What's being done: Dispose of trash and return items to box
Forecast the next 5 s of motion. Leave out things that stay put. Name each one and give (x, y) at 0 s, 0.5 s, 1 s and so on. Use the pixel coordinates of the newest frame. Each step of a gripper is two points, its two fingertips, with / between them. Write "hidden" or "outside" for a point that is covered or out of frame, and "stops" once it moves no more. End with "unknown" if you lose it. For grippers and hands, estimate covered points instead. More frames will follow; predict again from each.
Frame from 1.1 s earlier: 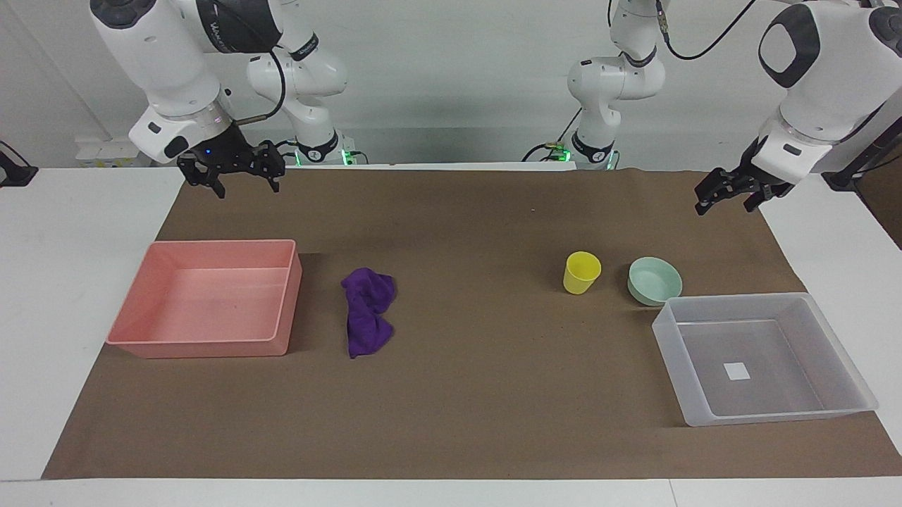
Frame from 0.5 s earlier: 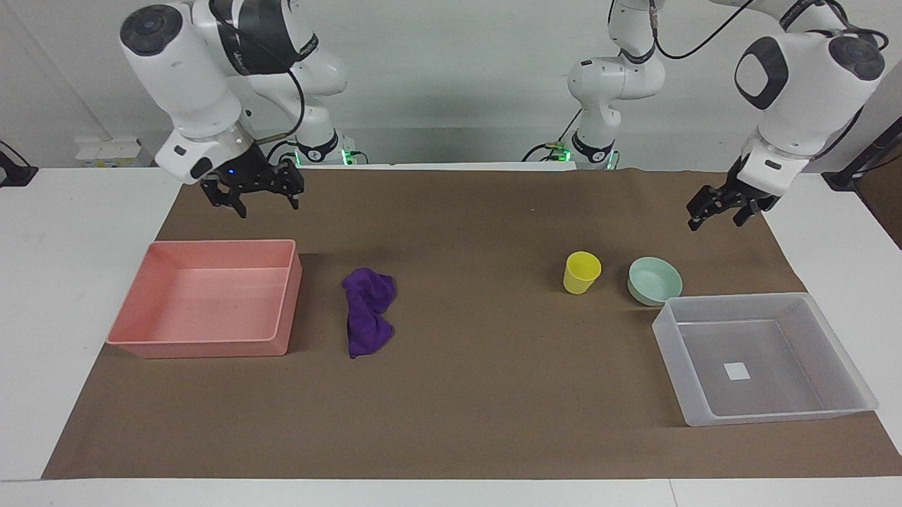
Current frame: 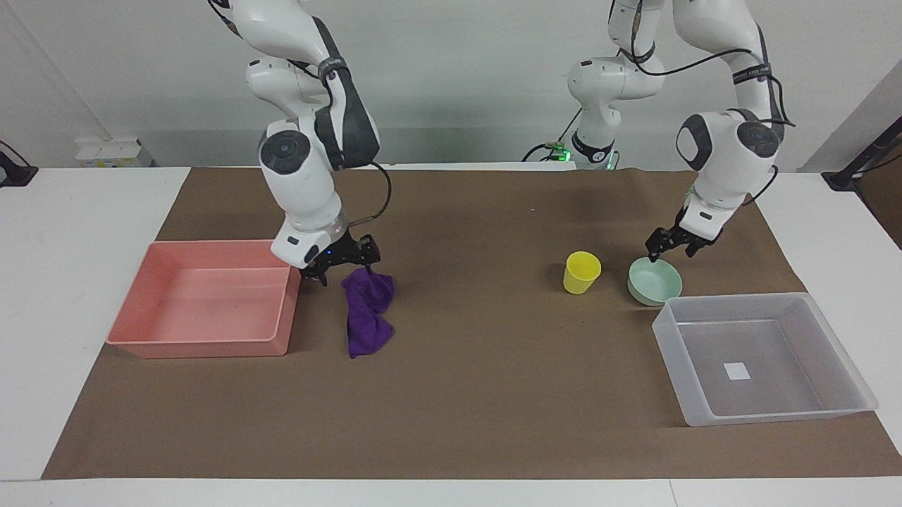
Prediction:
purple cloth: (368, 310) (368, 312) (347, 298) (311, 271) (248, 261) (240, 278) (258, 296) stops
pale green bowl: (654, 280) (647, 277) (662, 269) (693, 260) (727, 325) (729, 361) stops
robot's left gripper: (654, 261)/(688, 255) (651, 276)/(662, 274) (662, 278)/(664, 278) (709, 251)/(710, 251) (758, 330)/(759, 330) (746, 361)/(749, 360) (747, 346)/(777, 336) (660, 274)/(700, 265) (590, 256)/(625, 249) (593, 266)/(610, 263) (601, 268)/(602, 268)
robot's right gripper: (327, 283)/(368, 273) (346, 304)/(372, 298) (354, 295)/(355, 295) (312, 254)/(313, 253) (224, 231)/(226, 230) (240, 268)/(242, 268) (252, 282)/(263, 280) (244, 275)/(287, 266) (235, 235)/(281, 225) (217, 198)/(267, 189) (219, 194)/(269, 185)

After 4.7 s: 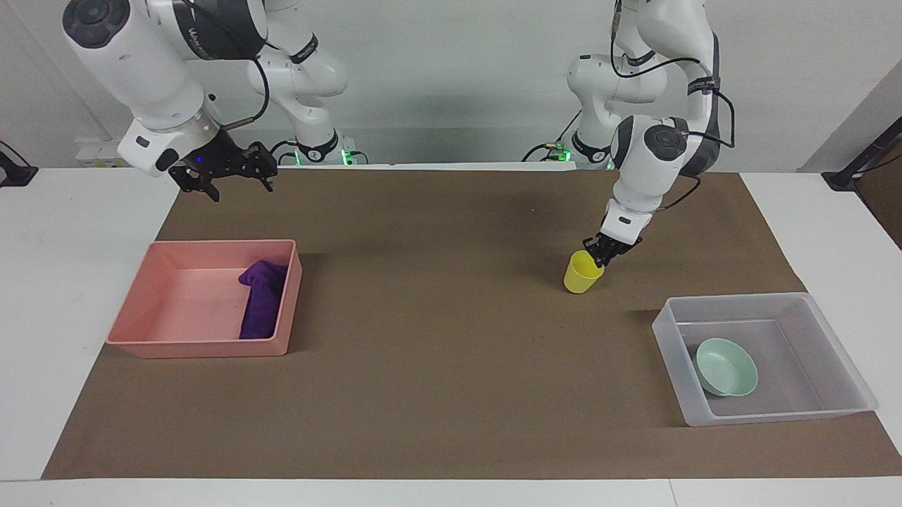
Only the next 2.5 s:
yellow cup: (582, 272) (591, 279) (697, 301) (742, 342) (736, 356) (733, 355)
robot's left gripper: (597, 267)/(604, 265) (606, 273)/(607, 273) (712, 283)/(713, 282) (761, 326)/(762, 325) (743, 339)/(750, 332) (719, 297)/(751, 279)

